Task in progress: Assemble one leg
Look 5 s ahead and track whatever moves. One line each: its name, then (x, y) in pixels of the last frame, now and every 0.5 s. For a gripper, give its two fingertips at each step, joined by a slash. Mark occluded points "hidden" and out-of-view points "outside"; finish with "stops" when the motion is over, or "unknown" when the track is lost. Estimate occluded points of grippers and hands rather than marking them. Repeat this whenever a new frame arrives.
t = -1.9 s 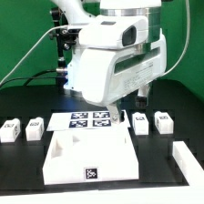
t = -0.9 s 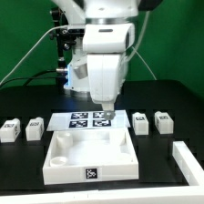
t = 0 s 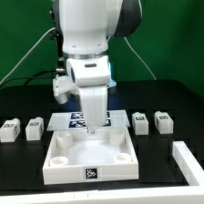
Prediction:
white square tabletop: (91, 155) (91, 155) (94, 155) (96, 155) (110, 161) (130, 166) (140, 168) stops
gripper: (93, 130)/(88, 116) (88, 143)/(85, 128) (86, 136)/(86, 134) (86, 136)/(86, 134) (90, 137)/(89, 135) (124, 144)/(124, 142) (127, 145)/(126, 143) (127, 150)/(125, 139) (128, 154)/(124, 136) (128, 154)/(124, 136) (142, 131)/(151, 117)

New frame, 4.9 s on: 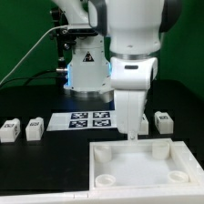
white table leg with tags: (164, 122) (164, 122) (164, 122) (164, 122) (164, 122) (164, 122) (164, 122) (166, 122) (168, 117) (167, 104) (166, 91)
gripper: (136, 136)/(141, 120) (161, 120)/(183, 111) (164, 119)/(193, 114) (162, 118)/(191, 115) (160, 117)/(188, 114) (159, 119)/(186, 116) (156, 121)/(182, 118) (162, 122)/(178, 120) (164, 122)/(175, 120) (163, 118)/(175, 116) (160, 93)/(174, 90)

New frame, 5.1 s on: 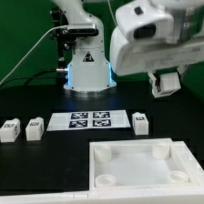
white table leg with tags: (166, 85) (170, 86) (173, 94) (177, 103) (179, 129) (179, 148) (179, 155) (178, 158) stops
gripper: (158, 87)/(173, 84) (160, 80)/(176, 77) (164, 84)/(183, 81) (164, 87)/(183, 84) (164, 121)/(183, 118) (168, 138)/(186, 134) (167, 148)/(184, 144) (167, 150)/(185, 146) (159, 151)/(193, 145) (156, 152)/(196, 144) (157, 137)/(197, 129)

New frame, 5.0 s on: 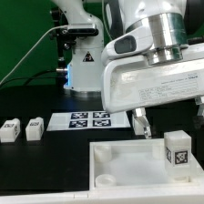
gripper: (157, 137)/(197, 129) (156, 136)/(196, 127) (156, 136)/(196, 127) (153, 128)/(191, 119) (155, 116)/(196, 107) (152, 145)/(194, 135) (163, 149)/(202, 139) (172, 147)/(192, 142) (167, 149)/(187, 147) (169, 146)/(185, 149) (177, 146)/(183, 152)

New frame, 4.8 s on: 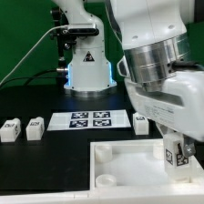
gripper: (175, 146)/(185, 152) (171, 146)/(188, 154) (164, 147)/outside (152, 153)/(193, 142) (163, 149)/(185, 146) (167, 147)/(185, 149) (176, 145)/(180, 152) (174, 141)/(189, 153) (155, 143)/(195, 146) (156, 148)/(199, 145) (170, 145)/(188, 147)

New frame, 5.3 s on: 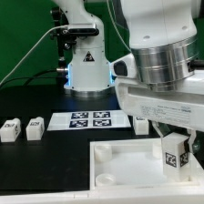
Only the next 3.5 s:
gripper: (173, 144)/(188, 148) (184, 144)/(187, 153) (175, 143)/(187, 158) (162, 146)/(196, 155) (159, 149)/(202, 148) (171, 148)/(190, 150) (176, 145)/(189, 152) (186, 148)/(188, 158)

